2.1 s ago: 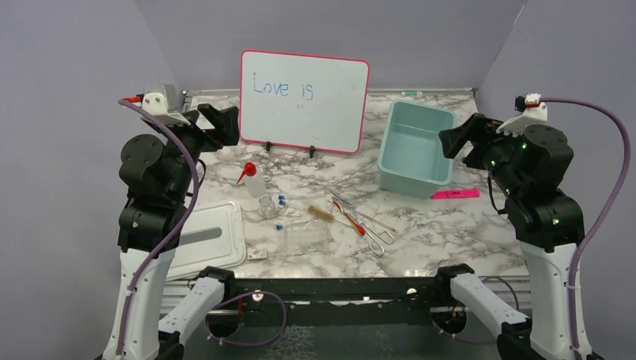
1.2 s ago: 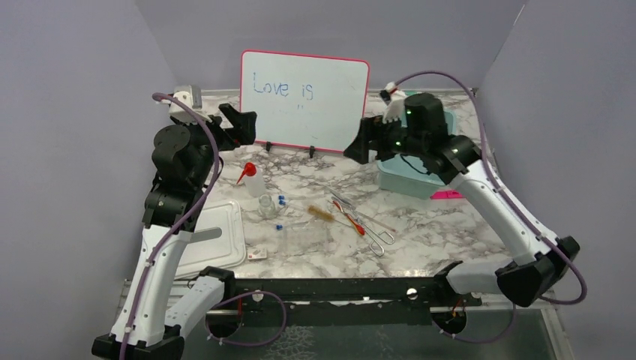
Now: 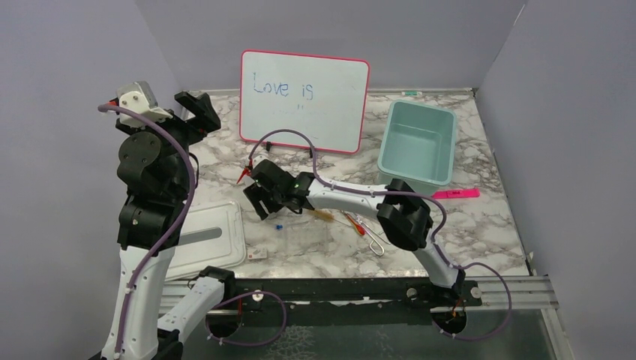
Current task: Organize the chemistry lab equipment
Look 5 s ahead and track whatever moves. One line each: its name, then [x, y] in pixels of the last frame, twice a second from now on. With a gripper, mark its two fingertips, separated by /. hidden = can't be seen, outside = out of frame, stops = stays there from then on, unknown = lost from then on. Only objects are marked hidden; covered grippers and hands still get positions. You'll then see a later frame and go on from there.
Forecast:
small clear glass flask: [267, 206] [267, 206] hidden [334, 116] hidden hidden hidden hidden [397, 135] hidden [397, 135]
robot's left gripper: [169, 107]/[206, 93] [164, 103]/[203, 89] [160, 105]/[200, 91] [180, 105]/[218, 94] [200, 104]/[235, 94] [205, 94]/[240, 84] [207, 86]/[242, 77] [203, 76]/[239, 67] [201, 91]/[237, 82] [211, 151]/[241, 139] [229, 177]/[254, 167]
robot's right gripper: [258, 212]/[275, 199] [259, 208]/[270, 200] [260, 186]/[272, 178] [351, 104]/[366, 103] [408, 121]/[421, 125] [395, 136]/[408, 139] [393, 132]/[406, 134] [391, 131]/[408, 133] [389, 101]/[409, 102] [306, 143]/[324, 134] [281, 189]/[297, 181]

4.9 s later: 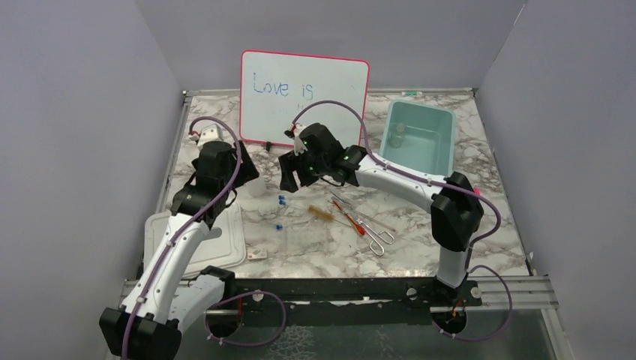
wash bottle with red spout: [253, 180] [255, 180] [261, 181] [268, 182] [272, 181] [272, 181] [272, 181] hidden hidden [410, 145] [403, 150]
robot's left gripper: [227, 174]/[253, 164] [238, 177]/[257, 174] [254, 171]/[264, 169] [253, 173]/[268, 167] [243, 146]/[261, 140] [182, 129]/[209, 115] [183, 138]/[211, 124] [189, 136]/[217, 124] [212, 124]/[240, 116] [236, 116]/[262, 111] [239, 115]/[264, 110]
robot's right gripper: [282, 186]/[298, 177] [287, 193]/[303, 186] [288, 190]/[305, 182] [286, 186]/[303, 179] [278, 174]/[297, 167] [254, 174]/[276, 168] [259, 180]/[276, 175] [257, 168]/[273, 162] [340, 88]/[359, 88] [407, 116]/[426, 119] [396, 143]/[412, 146]

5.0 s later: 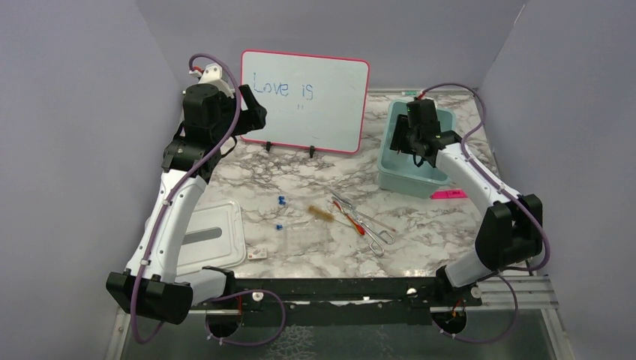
tan test tube brush: [328, 217] [328, 217] [328, 217] [328, 217] [328, 217] [328, 217] [325, 215] [321, 204] [344, 165] [400, 102] hidden
robot's left gripper: [239, 115]/[264, 110] [240, 115]/[265, 110] [240, 115]/[265, 110] [240, 115]/[265, 111] [241, 140]/[265, 133] [239, 150]/[262, 142] [238, 152]/[262, 144] [237, 151]/[260, 143] [234, 146]/[258, 138] [236, 140]/[261, 133] [243, 134]/[268, 128]
robot's right gripper: [395, 143]/[412, 146] [390, 146]/[405, 148] [386, 144]/[407, 146] [391, 126]/[412, 128] [338, 174]/[354, 168] [339, 223]/[346, 218] [333, 222]/[339, 217] [332, 216]/[332, 216] [319, 177]/[319, 177] [391, 113]/[391, 113] [428, 143]/[428, 143]

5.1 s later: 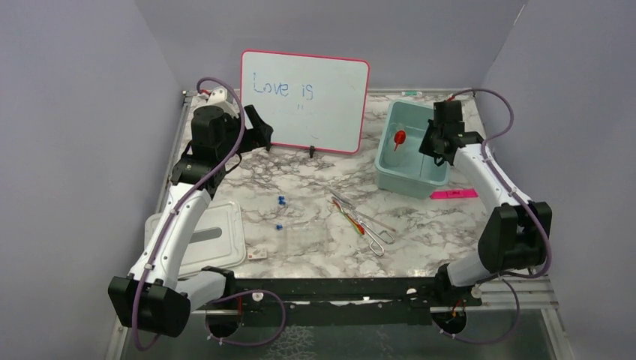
metal crucible tongs: [368, 229] [368, 229] [368, 229] [368, 229] [368, 229] [368, 229] [368, 229] [368, 229] [367, 227] [364, 217] [367, 178]
robot's left gripper: [247, 133]/[272, 128] [252, 131]/[276, 127] [252, 131]/[276, 127] [254, 134]/[277, 128] [253, 159]/[273, 149] [249, 167]/[268, 156] [250, 168]/[269, 157] [251, 169]/[270, 158] [251, 168]/[270, 158] [251, 165]/[270, 155] [249, 163]/[269, 153]
robot's right gripper: [425, 149]/[425, 149] [414, 165]/[414, 165] [412, 159]/[419, 162] [405, 138]/[417, 141] [336, 207]/[349, 201] [342, 214]/[349, 210] [348, 214]/[357, 208] [352, 217]/[357, 213] [351, 218]/[357, 214] [351, 210]/[355, 207] [354, 161]/[359, 159]

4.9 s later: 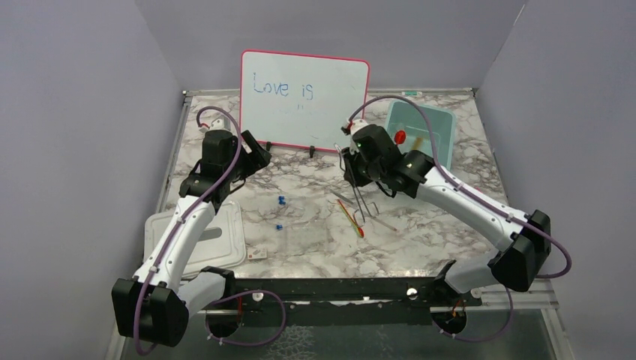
metal crucible tongs: [356, 189] [412, 132] [426, 150] [415, 151] stops
robot's left gripper: [249, 165]/[269, 154] [249, 163]/[269, 153] [249, 157]/[269, 147] [250, 155]/[270, 145] [246, 143]/[267, 133] [246, 144]/[267, 134] [257, 142]/[277, 135] [262, 160]/[280, 152] stops
robot's right gripper: [348, 175]/[352, 173] [414, 115]/[419, 116] [432, 128]/[437, 130] [418, 142]/[422, 144] [414, 147]/[420, 149] [415, 146]/[426, 149] [396, 142]/[412, 144] [353, 220]/[368, 213] [349, 229]/[361, 223] [348, 225]/[355, 221] [348, 223]/[349, 222]

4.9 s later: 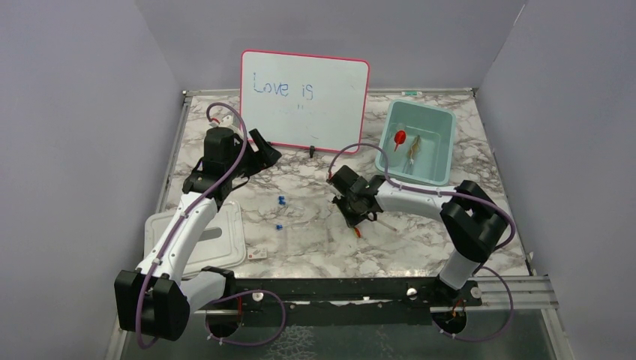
stacked colourful plastic spatulas: [349, 219] [335, 194] [398, 137] [424, 145] [425, 166] hidden [425, 167] [425, 167] [425, 167] [425, 167] hidden
robot's left gripper: [262, 161]/[280, 153] [260, 155]/[278, 148] [274, 147]/[292, 146] [278, 148]/[296, 147] [277, 147]/[295, 145] [269, 151]/[287, 144] stops
robot's right gripper: [349, 223]/[351, 223] [337, 198]/[338, 198] [393, 113]/[395, 113] [430, 136]/[431, 137] [418, 142]/[425, 145] [353, 167]/[367, 162] [356, 208]/[368, 200] [363, 219]/[370, 214] [362, 221]/[367, 218] [361, 223]/[365, 219] [354, 213]/[354, 213]

